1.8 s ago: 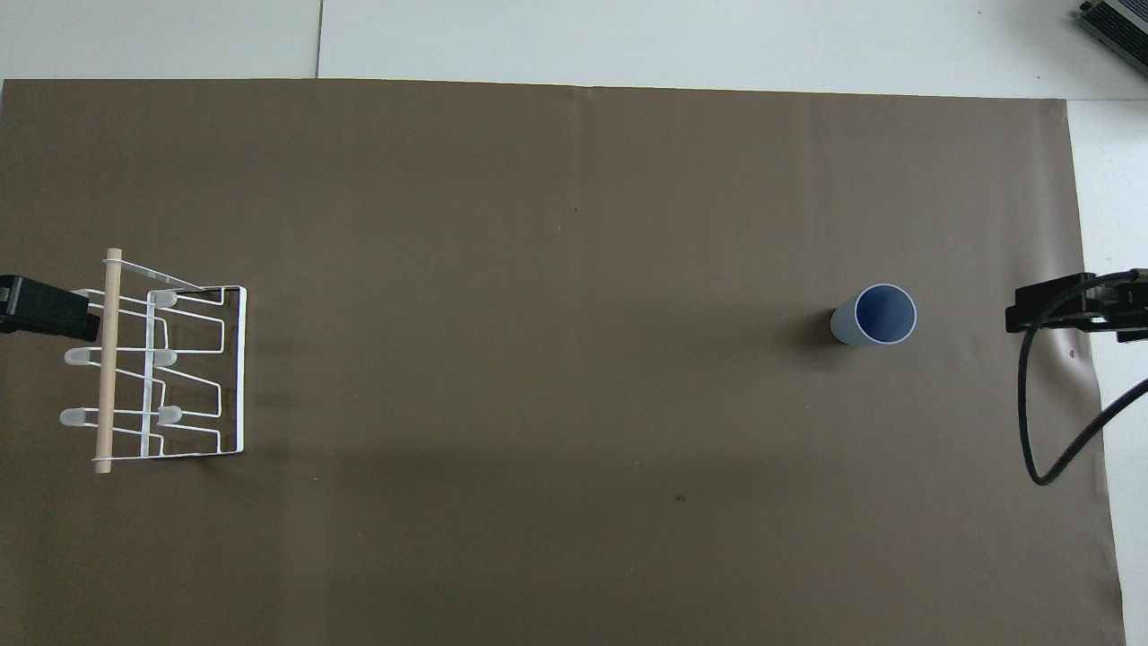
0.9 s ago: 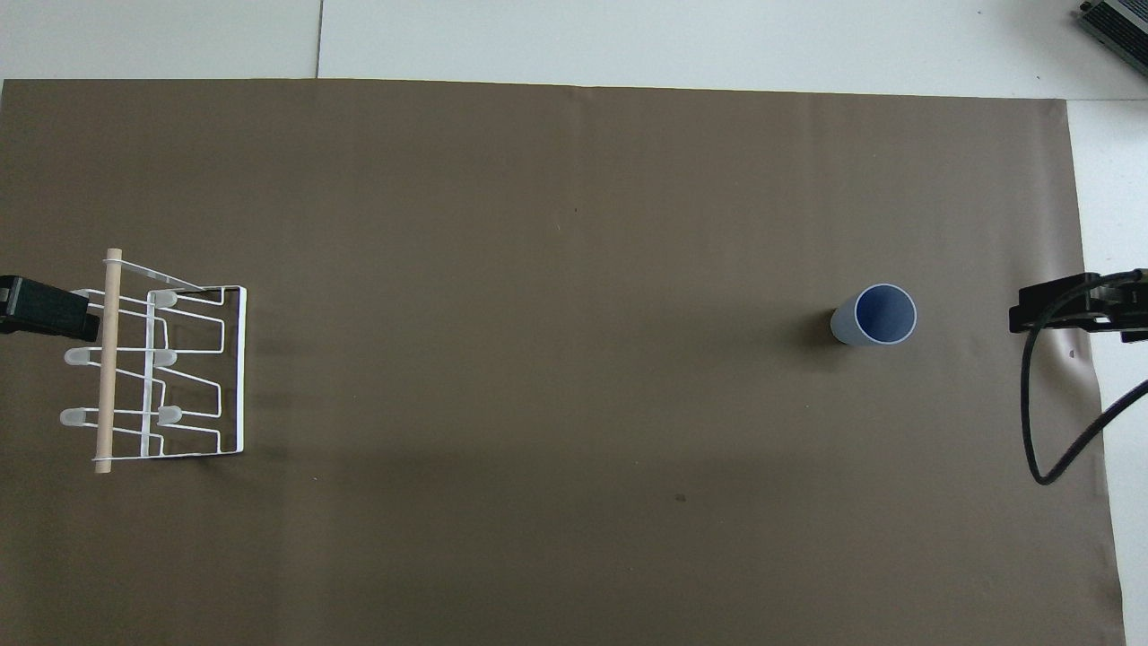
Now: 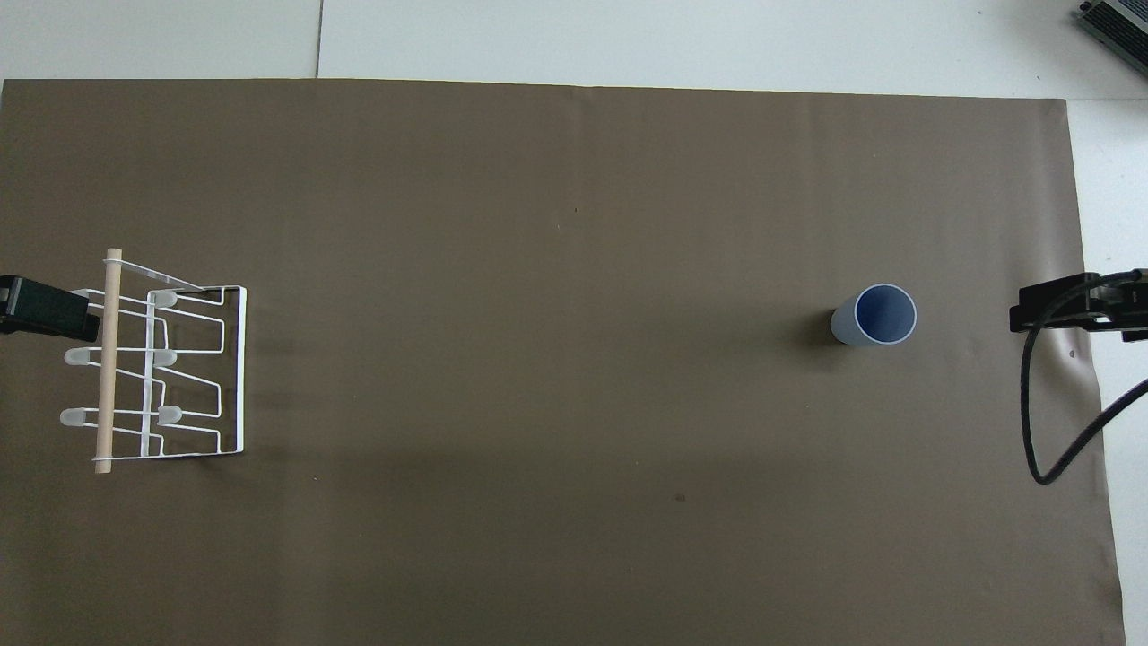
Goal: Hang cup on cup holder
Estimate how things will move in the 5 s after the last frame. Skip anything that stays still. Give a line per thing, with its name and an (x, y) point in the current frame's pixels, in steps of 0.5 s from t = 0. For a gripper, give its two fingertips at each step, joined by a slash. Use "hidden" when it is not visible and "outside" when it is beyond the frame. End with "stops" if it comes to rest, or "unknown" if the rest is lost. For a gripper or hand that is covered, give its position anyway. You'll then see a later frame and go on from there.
blue plastic cup: (875, 316) (875, 316) (875, 316) (875, 316) (875, 316) (875, 316) (876, 315) (878, 302) (869, 281) (787, 251) (720, 250)
robot's left gripper: (88, 329)/outside (93, 339)/outside (98, 343)/outside (116, 346)/(9, 337) (131, 346)/(25, 332) (129, 325)/(24, 305) (119, 312)/(14, 294) (95, 309)/outside (45, 307)/outside (6, 307)/outside outside
robot's right gripper: (1125, 329)/(1019, 320) (1113, 327)/(1008, 320) (1109, 310)/(1008, 304) (1021, 292)/(941, 297) (980, 294)/(911, 300) (963, 297)/(896, 303) (924, 309)/(887, 312) (901, 308)/(898, 308) (902, 273)/(898, 274) (843, 245)/(840, 245) (709, 277)/(708, 276)

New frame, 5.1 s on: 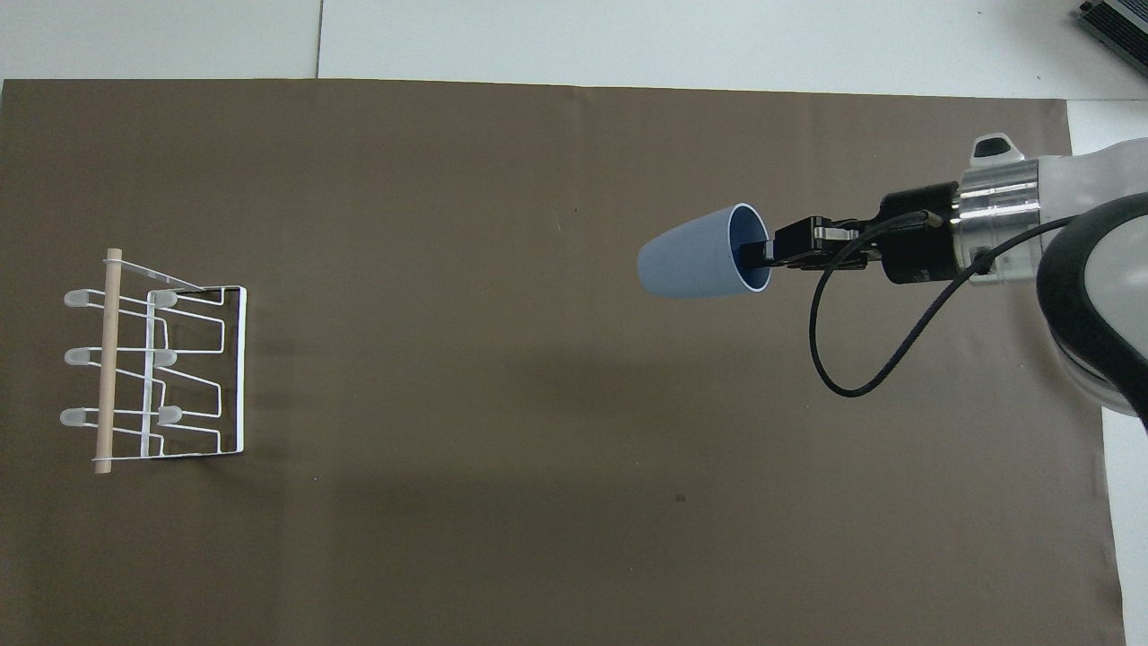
blue plastic cup: (707, 253) (625, 295) (586, 314) (521, 312) (520, 315) (502, 326) (493, 336) (491, 337) (491, 337) (493, 340) (499, 346)
robot's left gripper: outside (149, 345)/(47, 289) (279, 389)/(209, 302) (378, 423)/(336, 320) (396, 434)/(366, 323) (421, 412)/(392, 301) (444, 407)/(413, 299) (474, 401)/(437, 298) (501, 393)/(461, 291) (522, 396)/(483, 296) (521, 398)/(487, 303)
robot's right gripper: (692, 287)/(691, 286) (633, 324)/(634, 322) (577, 330)/(577, 328) (554, 331)/(554, 329) (555, 330)/(555, 328) (543, 337)/(543, 335) (528, 353)/(528, 352) (528, 353)/(528, 352) (529, 352)/(529, 350) (530, 357)/(530, 355) (534, 361)/(534, 359)

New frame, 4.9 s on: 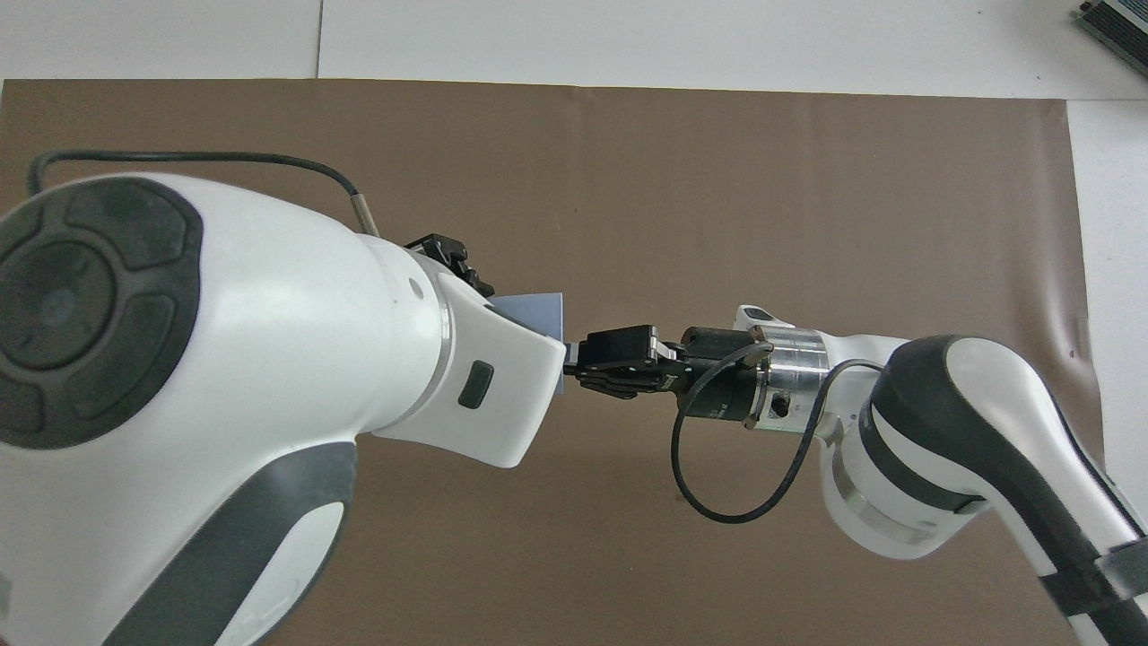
blue plastic cup: (497, 345) (508, 352) (504, 352) (493, 352) (357, 348) (314, 341) hidden hidden hidden hidden hidden
robot's left gripper: (521, 398)/(487, 302) (518, 400)/(487, 315) (505, 401)/(474, 319) (445, 400)/(413, 321) (353, 391)/(317, 321) (246, 370)/(218, 298) (246, 404)/(229, 333) (220, 403)/(213, 329) (206, 403)/(204, 328) (181, 394)/(186, 318) (164, 383)/(168, 307)
robot's right gripper: (533, 360)/(533, 359) (544, 360)/(544, 354) (617, 363)/(607, 341) (745, 365)/(707, 356) (854, 332)/(791, 335) (930, 298)/(851, 298) (1101, 316)/(1002, 305) (1120, 322)/(1017, 311) (1113, 326)/(1012, 315) stops

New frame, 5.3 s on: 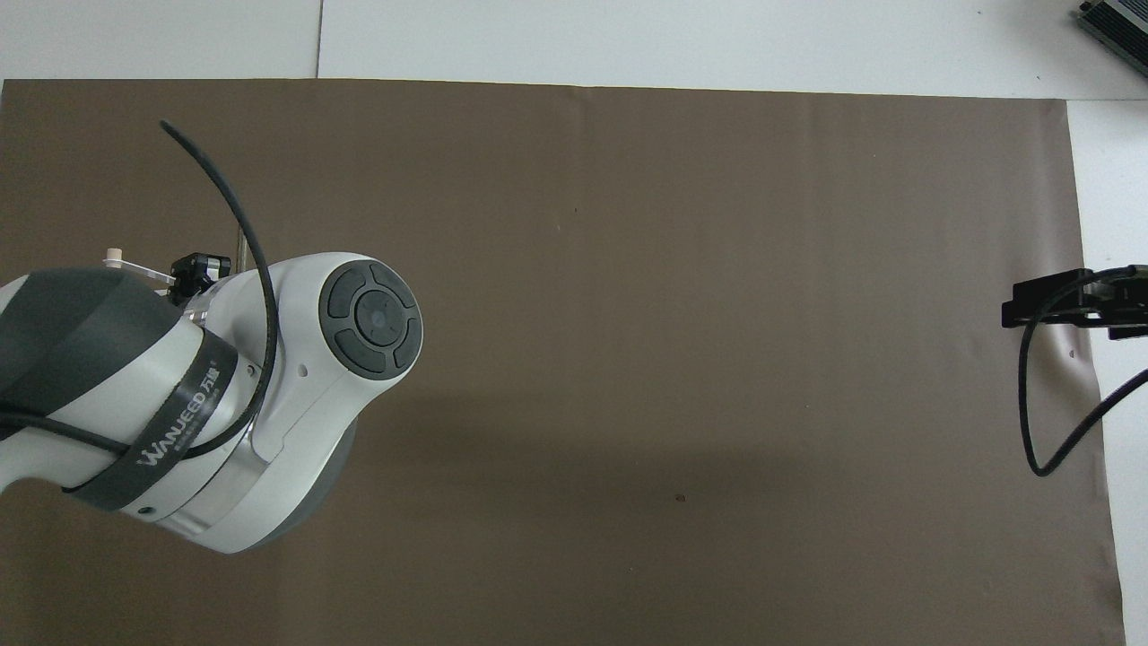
blue plastic cup: hidden hidden hidden (102, 276) (59, 277) (81, 286) (85, 276) (103, 278) (186, 308) (190, 312) hidden
robot's left gripper: (158, 378)/(165, 302) (172, 362)/(185, 284) (157, 352)/(172, 274) (69, 311)/(94, 229) (57, 323)/(79, 244) (103, 334)/(119, 262) (84, 310)/(101, 243) (111, 321)/(124, 257) (124, 340)/(136, 267) (119, 336)/(134, 259) (102, 364)/(91, 277)

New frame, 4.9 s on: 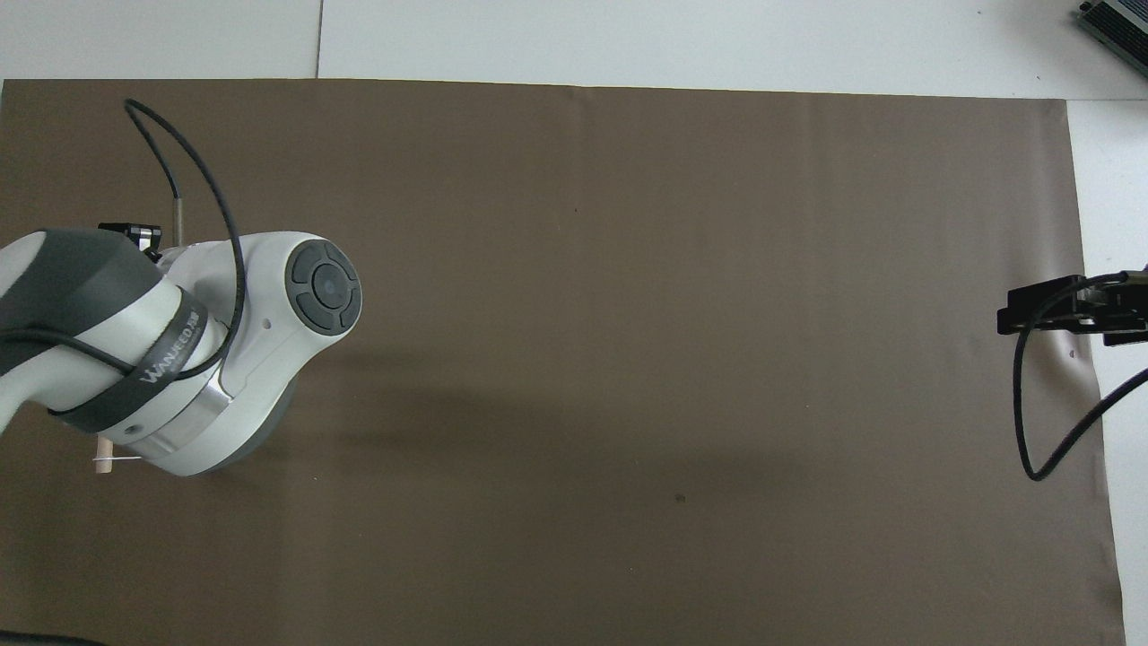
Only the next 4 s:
robot's left gripper: (96, 351)/(93, 264) (90, 404)/(36, 335) (101, 379)/(6, 342) (131, 363)/(35, 341) (123, 363)/(29, 343) (113, 339)/(12, 316) (107, 305)/(4, 282) (104, 316)/(2, 301) (99, 318)/outside
robot's right gripper: (1106, 334)/(1006, 323) (1096, 333)/(995, 323) (1106, 325)/(1003, 315) (1109, 298)/(1006, 294) (1110, 296)/(1006, 292) (1110, 296)/(1007, 292) (1112, 295)/(1008, 291) (1113, 310)/(1009, 307) (1111, 316)/(1007, 312)

